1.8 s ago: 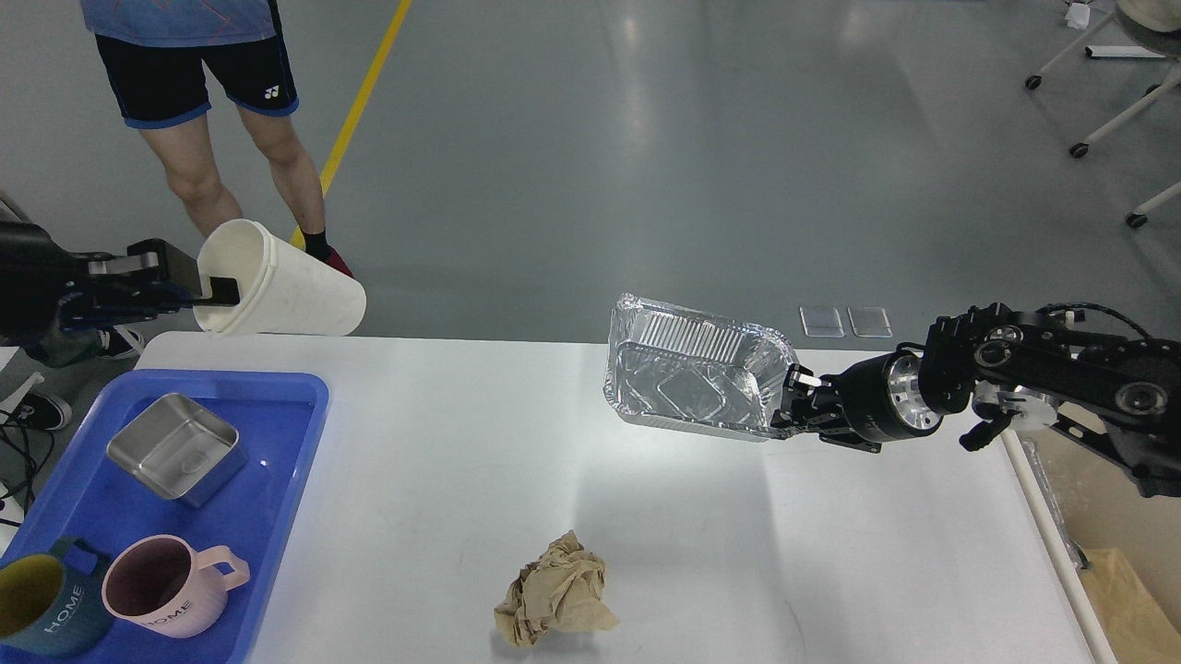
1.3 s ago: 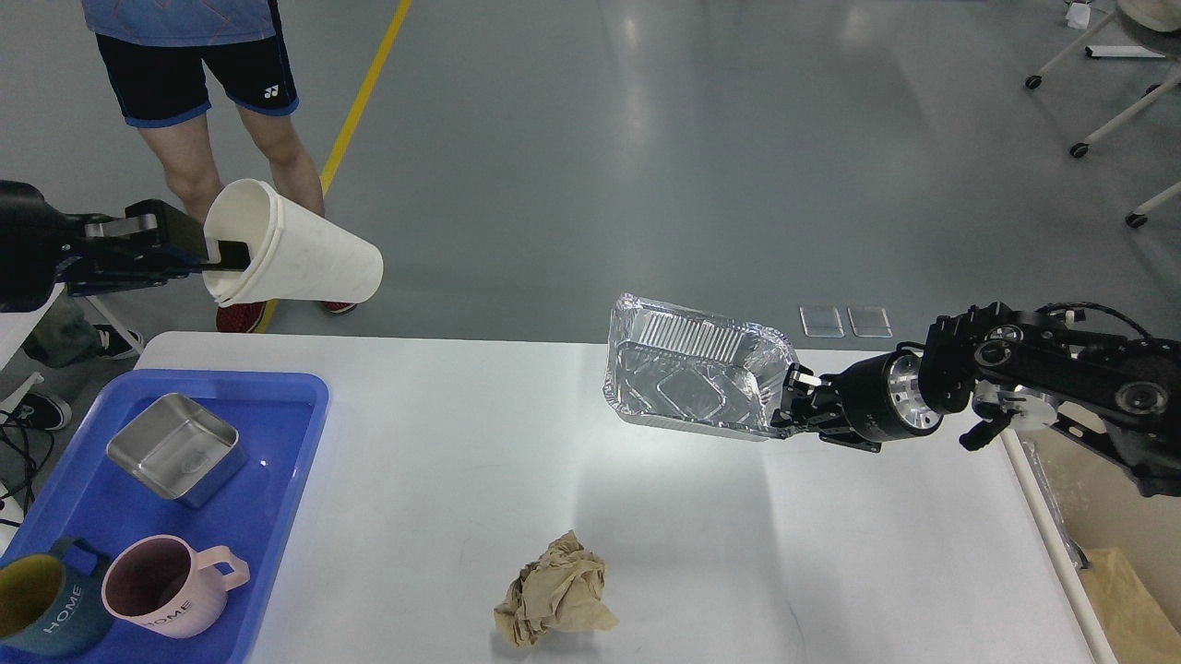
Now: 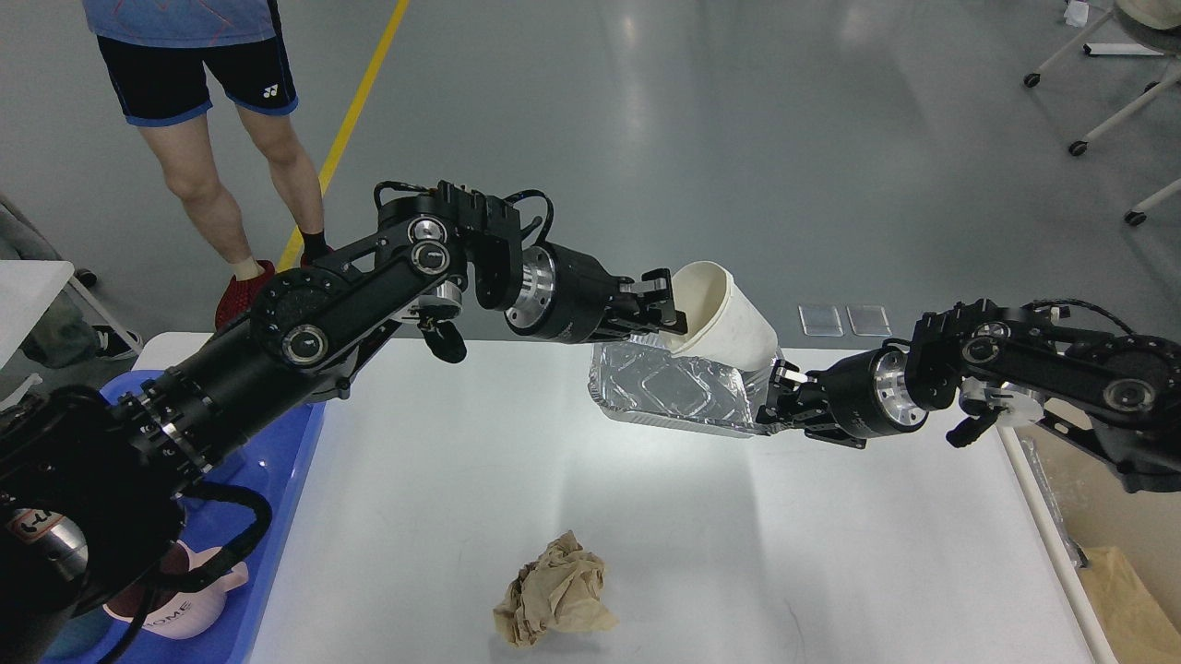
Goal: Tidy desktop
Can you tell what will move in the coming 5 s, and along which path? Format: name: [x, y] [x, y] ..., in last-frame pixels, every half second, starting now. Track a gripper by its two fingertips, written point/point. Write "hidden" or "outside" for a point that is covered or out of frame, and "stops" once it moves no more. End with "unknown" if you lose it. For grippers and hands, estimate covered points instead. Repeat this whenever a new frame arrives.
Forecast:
white paper cup: [723, 319] [718, 341] [715, 353] [709, 376] [706, 382] [699, 383] [692, 382] [695, 385] stops
crumpled brown paper: [555, 592] [555, 592] [555, 592] [555, 592] [555, 592] [555, 592] [555, 592] [555, 592] [555, 592] [555, 593] [526, 568]
robot's left gripper: [683, 321]/[680, 322] [697, 335]/[650, 354] [677, 281]/[615, 312] [509, 217]/[459, 254] [357, 277]/[319, 315] [329, 351]/[297, 395] [374, 421]/[326, 452] [541, 513]/[485, 523] [563, 543]/[506, 551] [580, 561]/[528, 564] [553, 588]/[552, 588]
robot's right gripper: [755, 414]/[755, 414] [753, 411]/[753, 411] [756, 415]/[756, 415] [754, 422]/[754, 422] [751, 427]/[751, 427] [747, 427]/[747, 427] stops

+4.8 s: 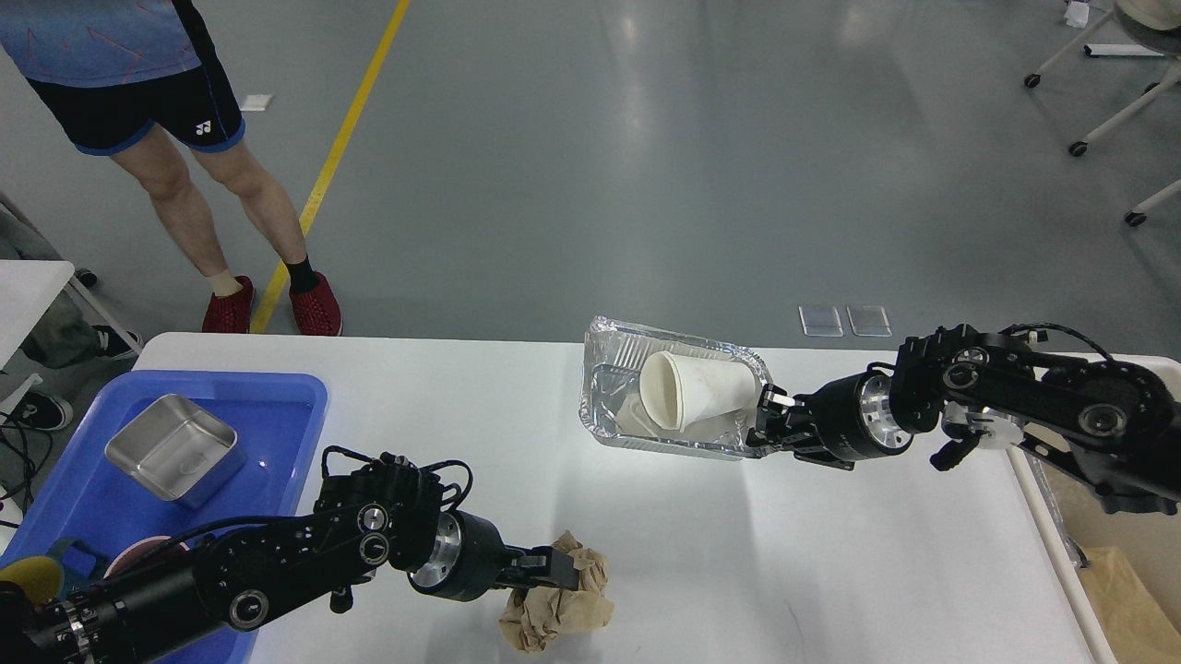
white paper cup: [699, 389] [699, 391] [699, 393] [696, 394] [694, 393] [697, 395] [699, 393] [701, 393] [701, 382] [704, 381] [790, 360]
aluminium foil tray: [675, 387] [675, 389] [674, 391] [672, 391] [670, 391] [674, 393] [675, 395] [675, 397] [675, 388] [680, 387] [767, 363]
crumpled brown paper: [555, 594] [460, 510] [365, 426] [372, 362] [467, 305] [648, 341] [670, 376] [639, 387] [635, 377] [638, 375] [727, 343]
robot's left gripper: [564, 576]/[550, 577] [528, 567]/[528, 567] [379, 434]/[379, 434] [266, 335]/[266, 335] [461, 287]/[459, 288] [636, 326]/[634, 327] [681, 354]/[629, 365] [681, 318]/[619, 337] [534, 184]/[517, 250] [304, 159]/[353, 223] [277, 178]/[333, 235]
robot's right gripper: [745, 436]/[745, 436] [746, 437]/[746, 437] [745, 440]/[745, 440] [746, 439]/[746, 439] [742, 441]/[742, 441] [743, 440]/[743, 440] [745, 441]/[745, 441] [745, 442]/[745, 442] [745, 437]/[745, 437] [749, 437]/[749, 437] [794, 411]/[794, 411]

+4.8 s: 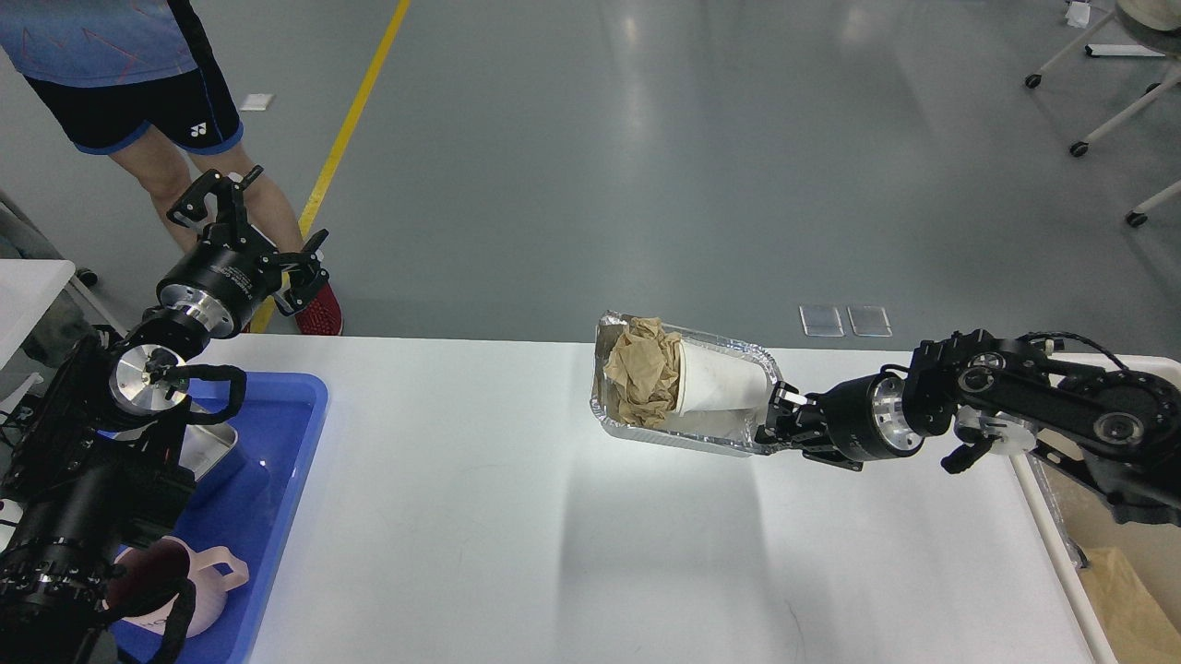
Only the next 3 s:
white paper cup: [709, 378] [913, 333] [1095, 387] [1177, 475] [1135, 550] [1101, 589] [1102, 590]
aluminium foil tray: [685, 384] [892, 332] [1082, 376] [1156, 468] [1116, 537] [1094, 565] [1094, 566]
crumpled brown paper: [642, 371] [855, 301] [1057, 339] [1139, 427] hidden hidden hidden
robot's left gripper: [267, 174]/[325, 231] [290, 193]/[343, 250] [310, 202]/[360, 259] [322, 216]/[370, 273] [324, 218]/[372, 276] [328, 220]/[376, 279] [333, 223]/[381, 281]
robot's right gripper: [756, 431]/[756, 431] [925, 383]/[925, 383] [1148, 467]/[1148, 467] outside outside [1096, 252]/[1073, 327] [1005, 104]/[943, 170]

